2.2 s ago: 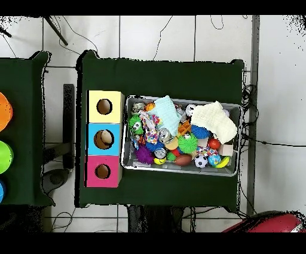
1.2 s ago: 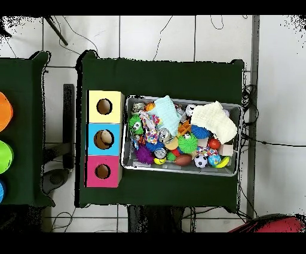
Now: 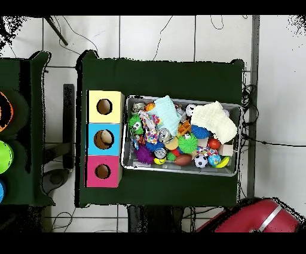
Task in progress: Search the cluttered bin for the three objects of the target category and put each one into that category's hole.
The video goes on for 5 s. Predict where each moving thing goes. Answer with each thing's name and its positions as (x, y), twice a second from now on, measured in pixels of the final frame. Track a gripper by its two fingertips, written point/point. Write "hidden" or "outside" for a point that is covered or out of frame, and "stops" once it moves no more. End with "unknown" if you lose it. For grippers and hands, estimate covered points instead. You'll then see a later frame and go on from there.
robot gripper: outside outside outside outside (197, 224)/(209, 225) (193, 216)/(204, 217) (190, 213)/(201, 214) (186, 209)/(197, 210) (185, 208)/(196, 209) (185, 208)/(196, 209) (188, 209)/(198, 210)

